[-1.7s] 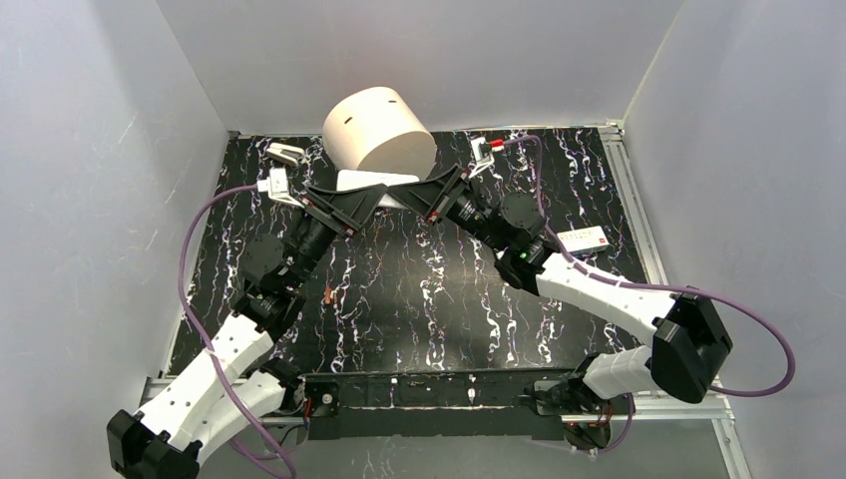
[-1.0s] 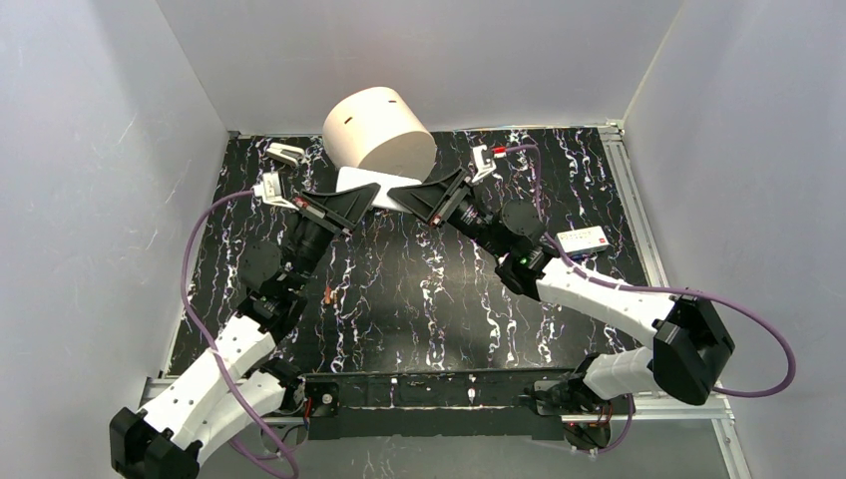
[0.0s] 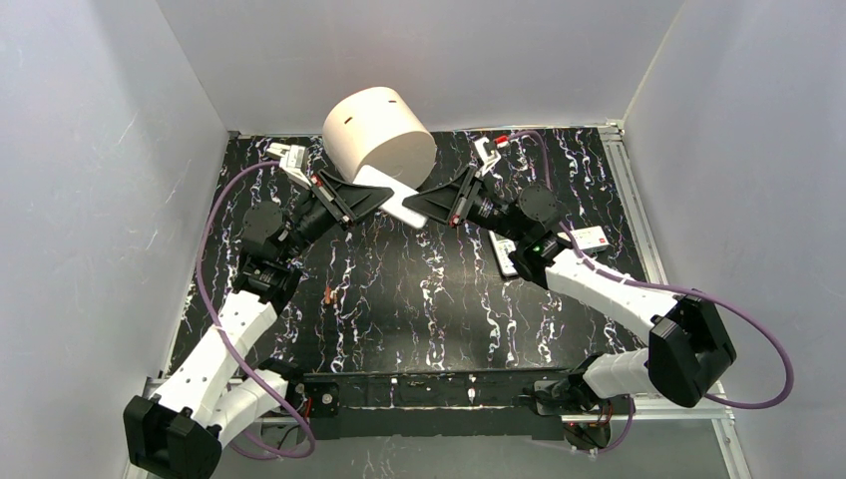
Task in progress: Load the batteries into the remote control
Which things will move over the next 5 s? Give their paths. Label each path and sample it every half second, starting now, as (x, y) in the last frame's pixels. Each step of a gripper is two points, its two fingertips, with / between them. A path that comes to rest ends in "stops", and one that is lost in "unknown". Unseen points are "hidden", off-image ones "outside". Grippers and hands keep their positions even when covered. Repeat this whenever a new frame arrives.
white remote control: (391, 197) (386, 195) (384, 194) (383, 193) (374, 197) (363, 217) (353, 237) (348, 242) (343, 246) (350, 244) (365, 256)
white battery cover: (416, 216) (412, 211) (411, 209) (417, 212) (424, 237) (430, 294) (437, 351) (438, 359) (437, 360) (436, 353) (439, 341)
robot's left gripper: (388, 190)/(388, 188) (387, 192)/(386, 190) (379, 190)/(379, 188) (377, 188)/(376, 186) (373, 185)/(373, 183) (365, 202)/(366, 200) (349, 233)/(352, 231) (345, 238)/(348, 237) (340, 241)/(343, 240) (348, 240)/(351, 239) (365, 246)/(368, 247)
robot's right gripper: (406, 199)/(406, 200) (406, 204)/(406, 204) (403, 199)/(407, 207) (415, 202)/(419, 207) (415, 210)/(418, 214) (425, 241)/(425, 242) (414, 302)/(432, 301) (424, 349)/(443, 337) (426, 359)/(433, 354) (439, 337)/(439, 337) (406, 318)/(430, 307)

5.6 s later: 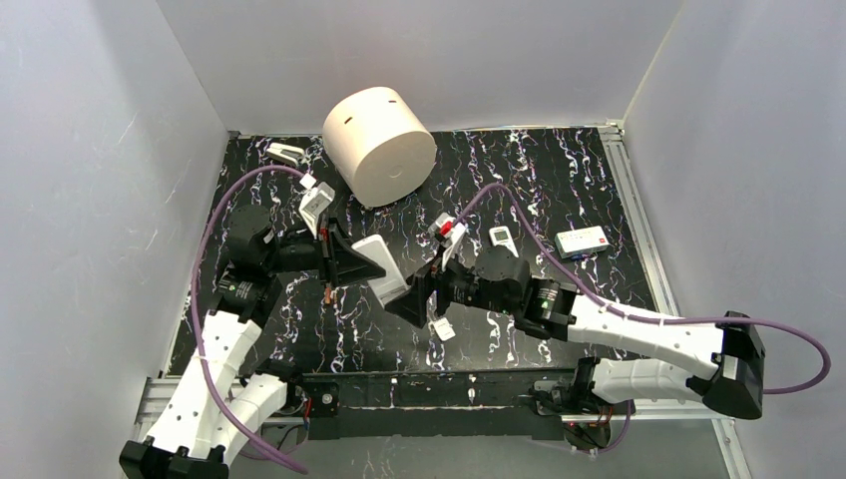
white remote control: (381, 271) (371, 280) (367, 290) (377, 305) (379, 310) (379, 312) (378, 314) (377, 316) (351, 297) (294, 269) (253, 273)
robot's left gripper: (383, 267)/(383, 270) (379, 271)/(378, 280) (369, 290)/(373, 300) (371, 299)/(373, 306) (375, 301)/(377, 306) (376, 304)/(377, 308) (377, 308)/(378, 313) (377, 310)/(378, 314) (362, 285)/(365, 287) (286, 263)/(292, 263) (252, 271)/(257, 269)
robot's right gripper: (385, 305)/(406, 281) (376, 299)/(378, 294) (384, 312)/(384, 306) (394, 322)/(393, 316) (392, 326)/(391, 320) (391, 328)/(390, 323) (391, 329)/(390, 323) (392, 330)/(391, 320) (393, 281)/(414, 258) (358, 283)/(380, 277) (316, 294)/(326, 291)

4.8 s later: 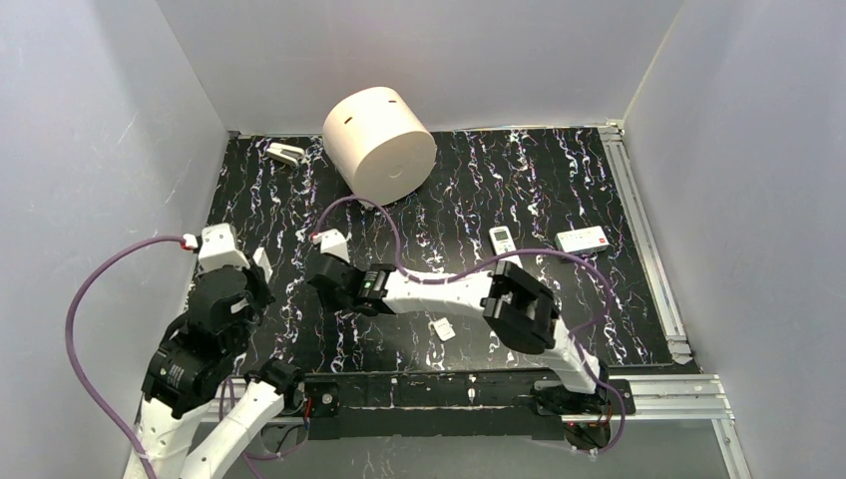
white remote control: (255, 271) (249, 276) (249, 277) (278, 272) (336, 265) (397, 244) (413, 237) (413, 226) stops
robot's left gripper: (255, 269)/(261, 268) (249, 275)/(254, 274) (249, 275)/(254, 273) (253, 275)/(258, 273) (331, 260)/(335, 260) (400, 234)/(402, 234) (413, 231)/(414, 230) (414, 220)/(415, 218) stops
robot's right gripper: (323, 298)/(335, 293) (323, 295)/(332, 291) (323, 294)/(331, 290) (331, 292)/(332, 292) (407, 245)/(408, 245) (449, 211)/(450, 211) (439, 206)/(441, 206) (443, 202)/(444, 202) (440, 203)/(443, 202) stops

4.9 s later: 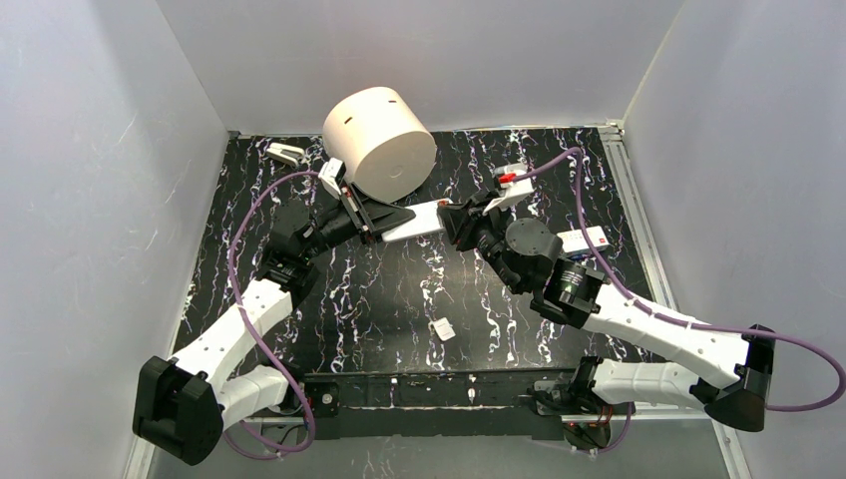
robot's right gripper: (439, 207)/(446, 205) (437, 204)/(449, 202) (440, 203)/(450, 202) (434, 203)/(448, 203) (429, 204)/(446, 204) (434, 193)/(463, 195) (445, 193)/(467, 211) (438, 174)/(444, 198) (425, 183)/(429, 201) (424, 189)/(427, 199) (420, 183)/(424, 201)

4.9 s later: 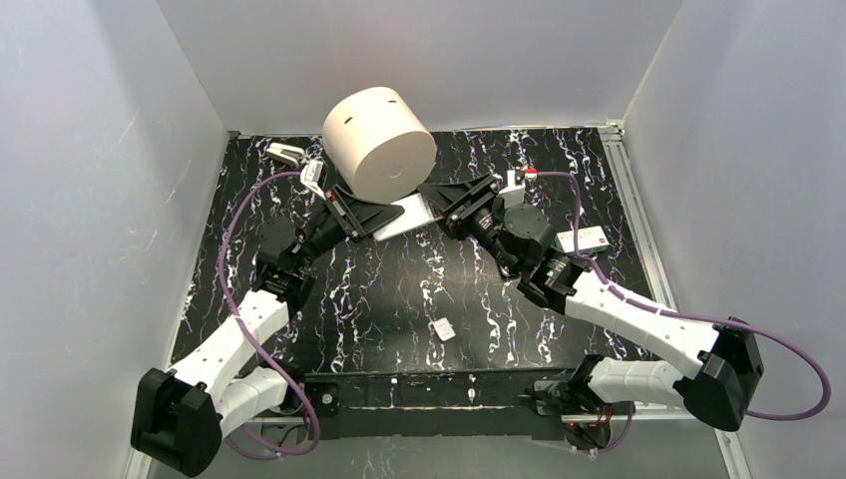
white remote control: (403, 216) (404, 217) (406, 215) (408, 214) (408, 214) (402, 216) (392, 219) (359, 227) (311, 239) (271, 250) (294, 252)
small red battery: (427, 206) (430, 206) (431, 205) (432, 203) (432, 202) (425, 205) (414, 209) (377, 216) (322, 229) (279, 240) (305, 242)
small red battery: hidden hidden hidden hidden (436, 201) (429, 204) (418, 207) (381, 215) (326, 227) (283, 238) (309, 240)
robot's left gripper: (402, 209)/(401, 208) (403, 209)/(402, 208) (403, 207)/(402, 206) (402, 207)/(402, 206) (402, 208)/(402, 207) (401, 208)/(401, 207) (398, 211)/(398, 209) (346, 220)/(348, 218) (279, 238)/(283, 236) (264, 246)/(268, 243) (265, 246)/(270, 243)
robot's right gripper: (421, 185)/(424, 200) (425, 191)/(428, 204) (428, 198)/(429, 201) (431, 194)/(434, 208) (439, 200)/(442, 208) (434, 202)/(436, 206) (427, 204)/(438, 217) (426, 200)/(449, 210) (349, 298)/(374, 288) (340, 307)/(355, 300) (346, 306)/(355, 301)

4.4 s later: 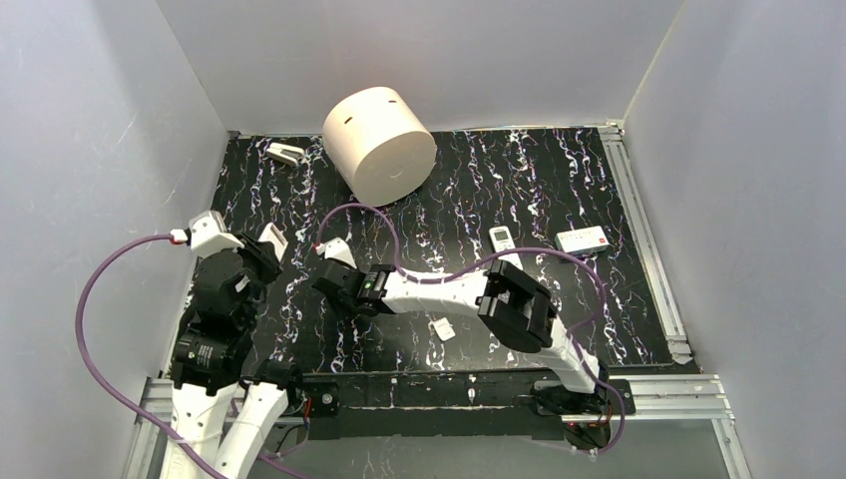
white remote control: (268, 250) (291, 252) (314, 253) (343, 252) (387, 244) (390, 247) (390, 248) (390, 247) (391, 243) (389, 237) (385, 229)
small red battery: (275, 239) (302, 241) (328, 243) (361, 243) (408, 237) (411, 242) (411, 244) (411, 243) (412, 237) (411, 228) (408, 218)
small red battery: (279, 238) (306, 240) (332, 242) (365, 242) (412, 237) (415, 241) (415, 243) (415, 241) (416, 235) (415, 227) (412, 216)
robot's left gripper: (264, 245)/(268, 243) (265, 246)/(269, 243) (277, 246)/(281, 244) (354, 241)/(357, 240) (384, 239)/(385, 237) (387, 243)/(388, 241) (387, 244)/(388, 243) (387, 244)/(388, 243) (388, 242)/(388, 240) (385, 232)/(385, 229) (380, 226)/(379, 222)
robot's right gripper: (339, 308)/(354, 300) (345, 306)/(355, 300) (356, 304)/(359, 302) (423, 266)/(427, 265) (427, 251)/(430, 250) (422, 252)/(426, 252) (420, 252)/(424, 252) (418, 252)/(425, 251) (410, 244)/(434, 244) (412, 229)/(433, 239) (410, 209)/(418, 220)

